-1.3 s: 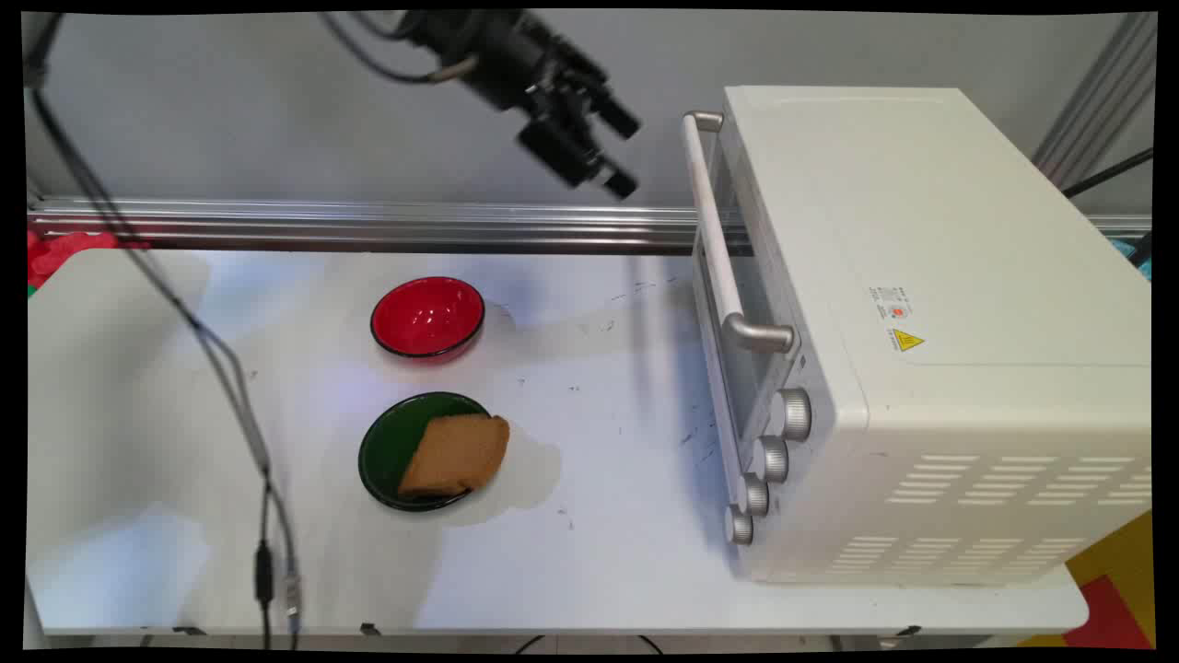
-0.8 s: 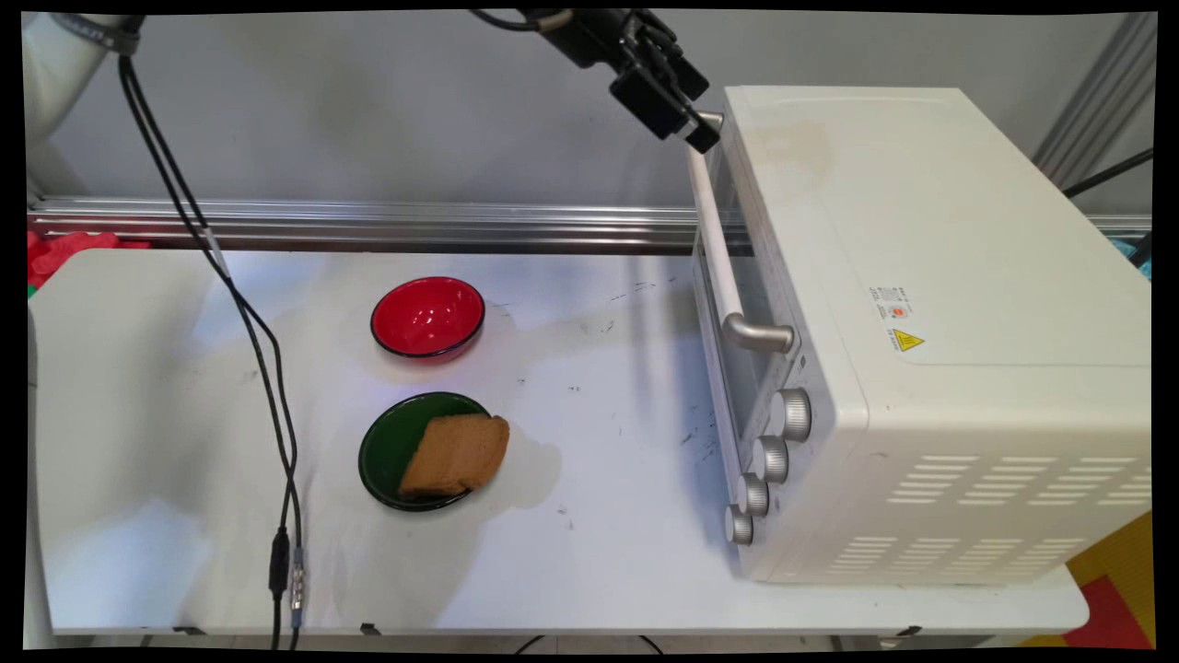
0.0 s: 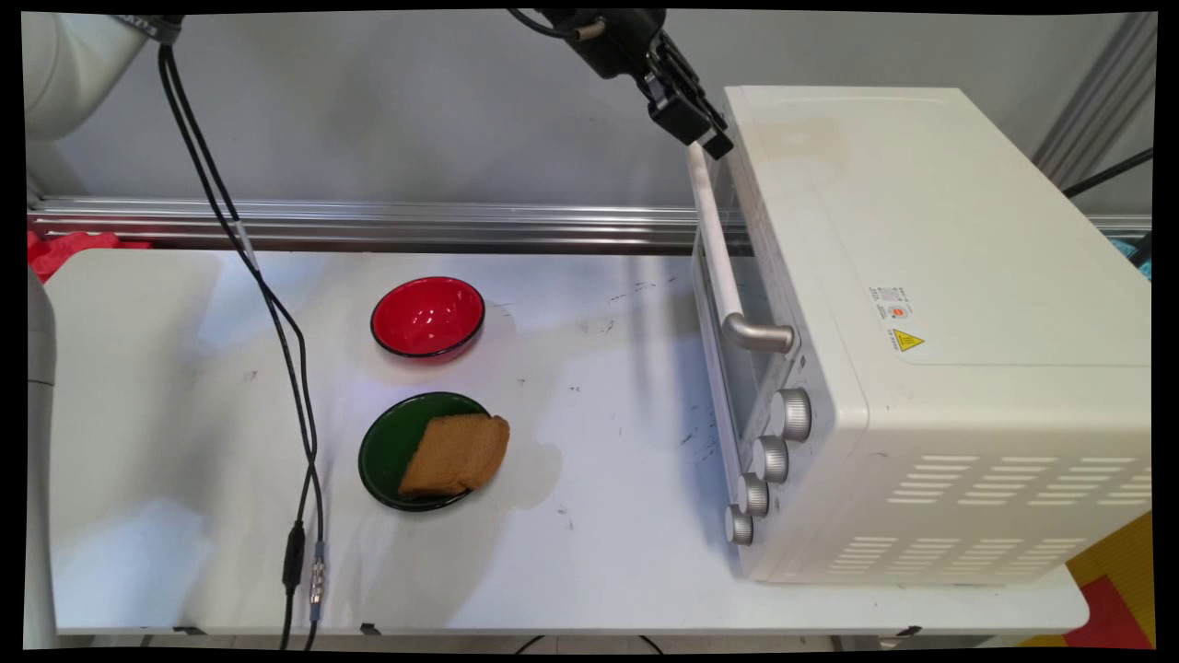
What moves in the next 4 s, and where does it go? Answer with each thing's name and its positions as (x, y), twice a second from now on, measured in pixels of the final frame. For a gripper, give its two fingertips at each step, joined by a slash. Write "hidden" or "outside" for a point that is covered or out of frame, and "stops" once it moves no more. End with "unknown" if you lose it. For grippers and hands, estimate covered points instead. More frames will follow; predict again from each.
toaster oven door with handle: (733, 291) (733, 291) (733, 291) (732, 291) (715, 295) (677, 305) (642, 318) (621, 333) (615, 339)
black robot gripper: (724, 149)/(718, 123) (729, 162)/(721, 139) (742, 195)/(735, 173) (738, 218)/(731, 196) (707, 230)/(702, 210) (644, 254)/(642, 234) (587, 280)/(588, 260) (555, 301)/(557, 281) (545, 309)/(549, 289)

